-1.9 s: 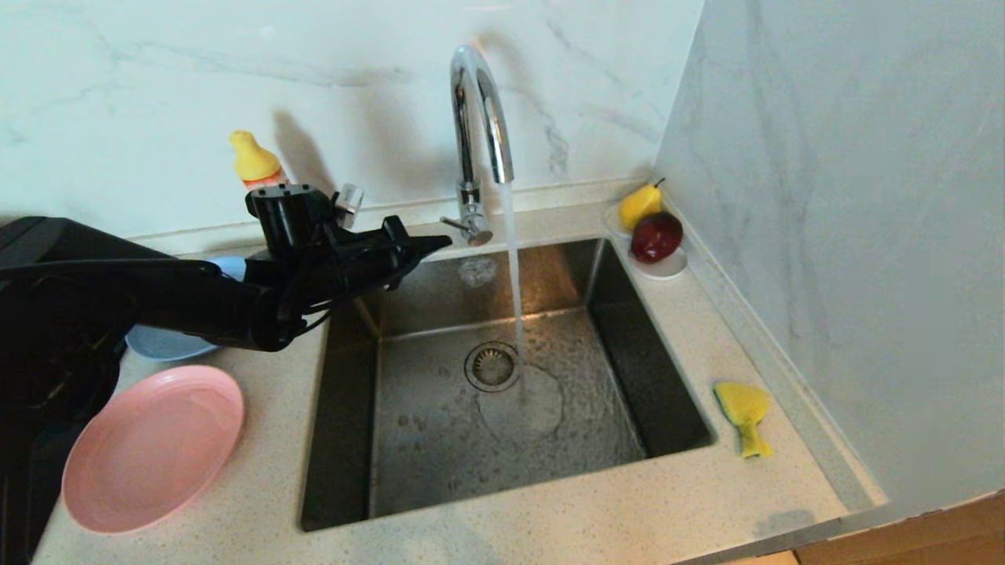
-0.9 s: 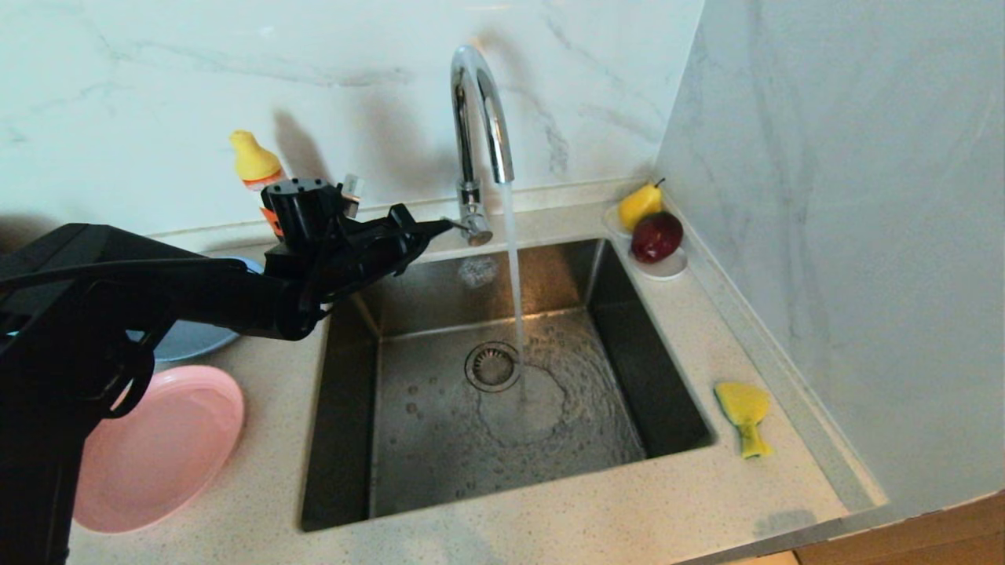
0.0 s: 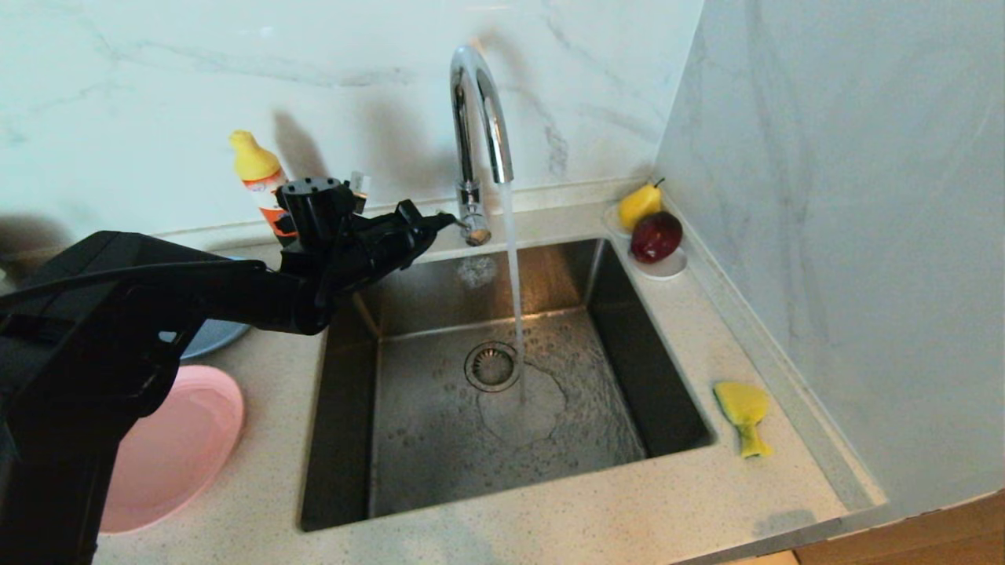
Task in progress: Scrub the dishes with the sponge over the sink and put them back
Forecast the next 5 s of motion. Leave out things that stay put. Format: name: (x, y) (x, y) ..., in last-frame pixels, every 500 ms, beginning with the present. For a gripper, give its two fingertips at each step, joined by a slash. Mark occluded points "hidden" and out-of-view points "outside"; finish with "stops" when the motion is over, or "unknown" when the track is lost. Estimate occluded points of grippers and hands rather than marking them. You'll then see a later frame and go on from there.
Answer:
robot's left gripper: (443, 218)/(443, 217) (444, 216)/(444, 216) (441, 207)/(441, 207) (435, 197)/(436, 196) (387, 184)/(387, 183) (213, 194)/(215, 193) outside outside outside outside/(10, 283) (25, 361)/(82, 327)

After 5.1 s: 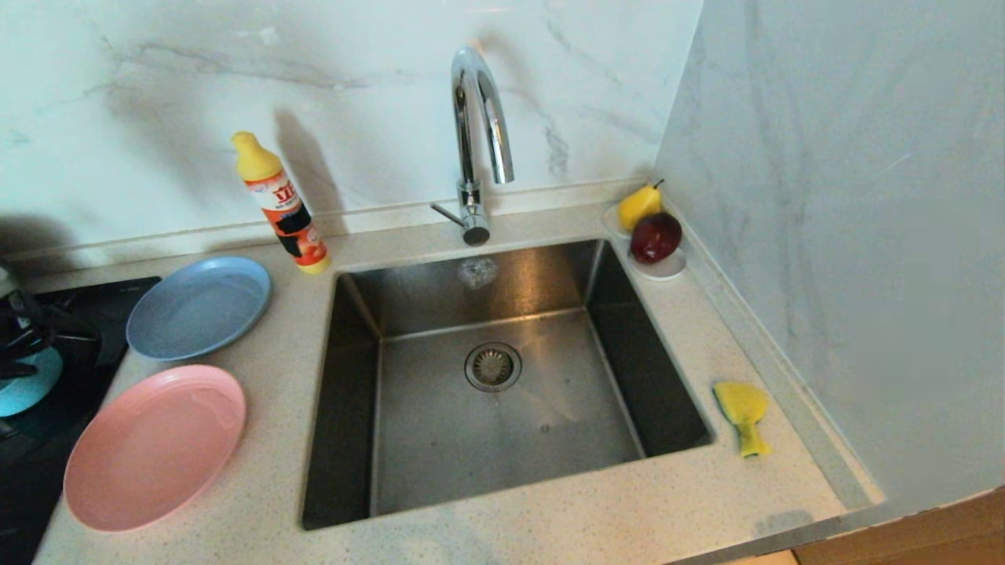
blue plate: (198, 308) (198, 308) (198, 308) (198, 308) (198, 308) (198, 308) (198, 308) (199, 311) (196, 314) (179, 309) (152, 307)
robot's left gripper: (31, 371)/(92, 334) (50, 397)/(118, 349) (64, 403)/(131, 353) (77, 404)/(139, 351) (108, 389)/(161, 335) (117, 382)/(169, 331) (111, 383)/(164, 338) (139, 360)/(145, 355) (127, 343)/(128, 342) (105, 331)/(105, 331) (75, 314)/(76, 314)

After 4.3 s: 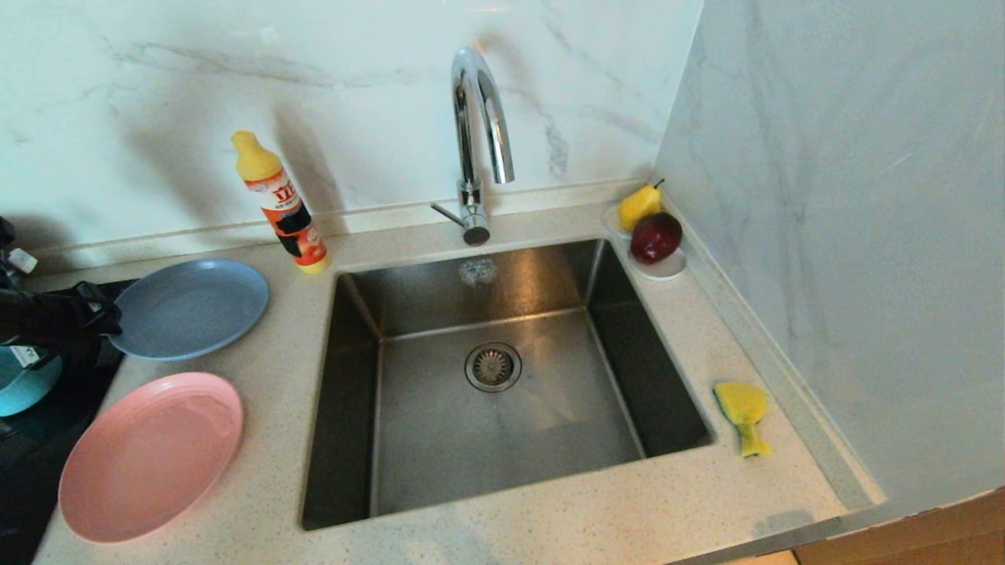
blue plate: (188, 309) (161, 308) (134, 306) (108, 307) (105, 346) (103, 402) (116, 457) (125, 456) (136, 453) (152, 447) (154, 450)
robot's left gripper: (113, 334)/(114, 334) (88, 318)/(89, 318) (36, 306)/(37, 306) (4, 323)/(5, 322) outside outside outside outside (34, 490)/(35, 489) (55, 481)/(56, 480) (63, 490)/(64, 490)

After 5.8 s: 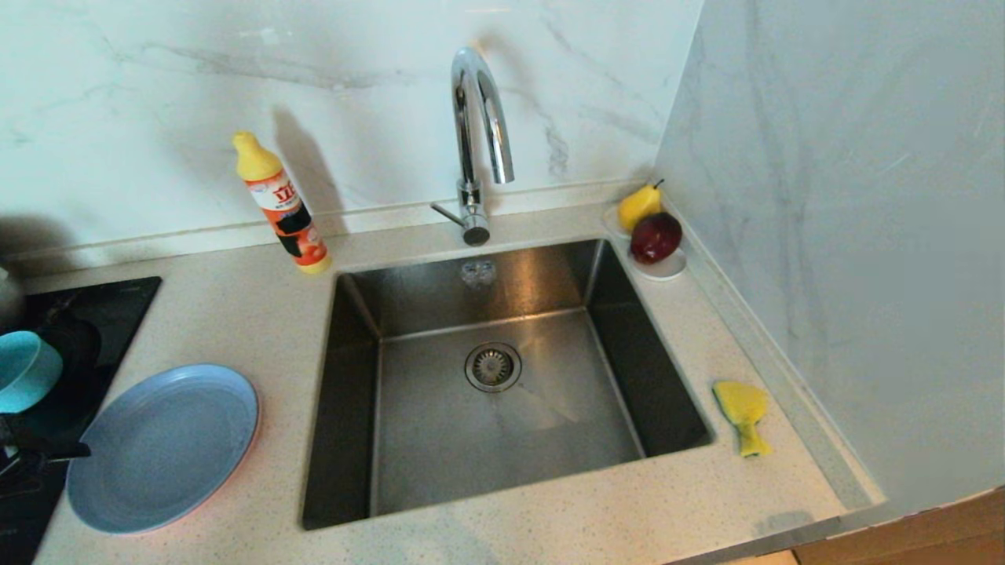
robot's left gripper: (31, 488)/(81, 451) outside/(40, 415) outside outside outside/(27, 351) outside/(51, 352) outside/(77, 348) (12, 370)/(91, 356) (38, 367)/(66, 361) (47, 361)/(49, 361) (52, 332)/(54, 331)

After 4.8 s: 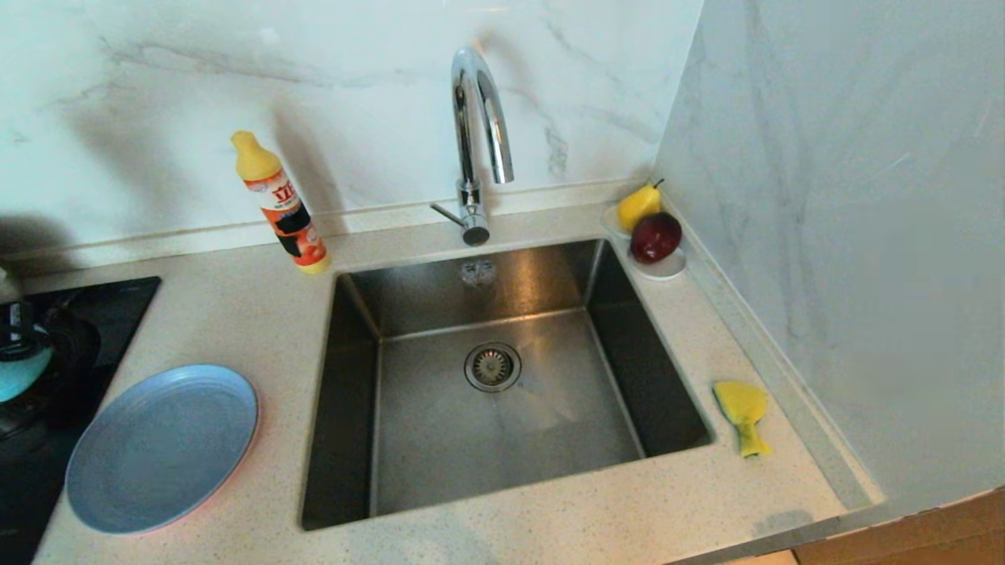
teal bowl: (3, 358) (34, 365) (67, 376) (110, 402) (127, 411) (132, 411) (138, 413) stops
robot's left gripper: (42, 343)/(45, 343) (81, 328)/(84, 328) (128, 366)/(131, 366) (171, 394)/(174, 394) (183, 402)/(186, 402) (187, 403)/(190, 403) (167, 402)/(209, 401) (132, 360)/(203, 355) (120, 299)/(157, 292) (102, 236)/(103, 236) (46, 294)/(48, 294)

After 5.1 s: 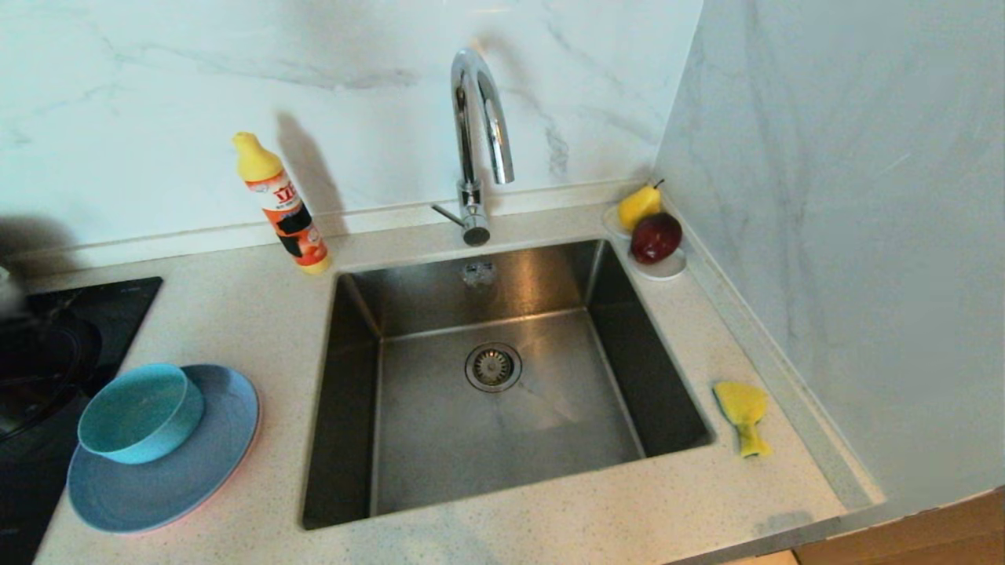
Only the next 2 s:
robot's left gripper: (32, 325)/(33, 325) outside outside outside outside

